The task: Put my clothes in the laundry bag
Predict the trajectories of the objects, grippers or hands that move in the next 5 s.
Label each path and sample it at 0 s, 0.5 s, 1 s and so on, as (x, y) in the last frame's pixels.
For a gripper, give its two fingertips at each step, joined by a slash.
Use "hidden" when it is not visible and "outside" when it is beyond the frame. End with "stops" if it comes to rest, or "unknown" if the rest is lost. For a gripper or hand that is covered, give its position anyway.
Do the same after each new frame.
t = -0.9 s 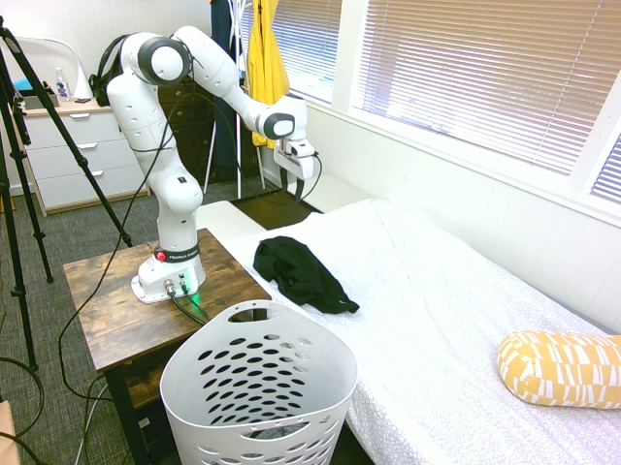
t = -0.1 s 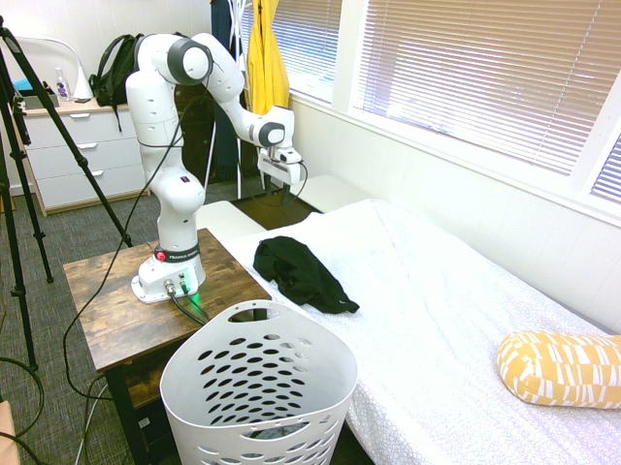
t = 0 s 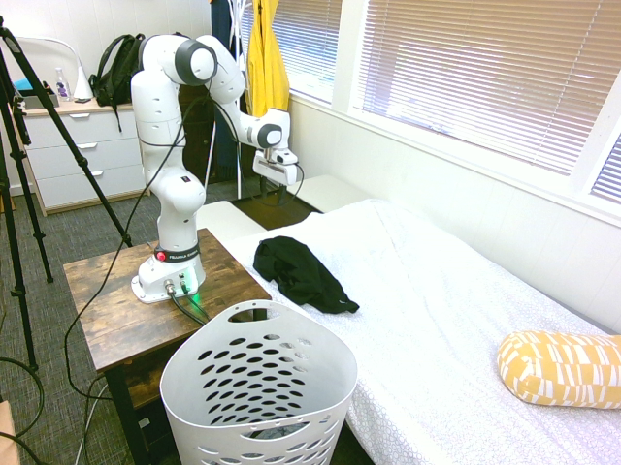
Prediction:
black garment: (301, 275) (301, 275) (301, 275) (301, 275) (302, 277) (304, 278) (305, 278) (305, 277) (305, 275) (303, 267) (299, 246)
gripper: (282, 203)/(268, 197) (271, 225)/(256, 222) (273, 239)/(256, 240) (278, 246)/(260, 248) (286, 254)/(268, 259) (292, 258)/(275, 263) (289, 260)/(280, 263) (286, 260)/(284, 261) (286, 253)/(286, 253) (292, 213)/(292, 213) (303, 167)/(303, 167)

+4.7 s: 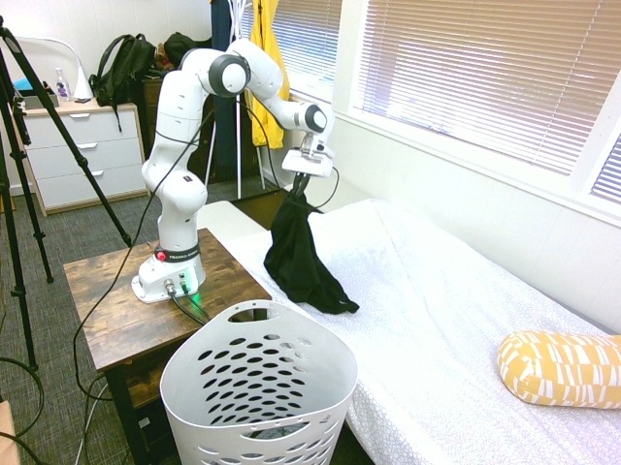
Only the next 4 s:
black garment: (302, 261) (297, 233) (292, 205) (255, 197) (221, 250) (225, 323) (230, 372) (244, 401) (258, 429)
gripper: (298, 194)/(297, 194) (310, 135)/(309, 135) (313, 87)/(313, 87) (246, 49)/(246, 49) (229, 121)/(229, 121) (222, 220)/(222, 220) (228, 286)/(228, 285) (285, 245)/(284, 242) (333, 204)/(323, 201)

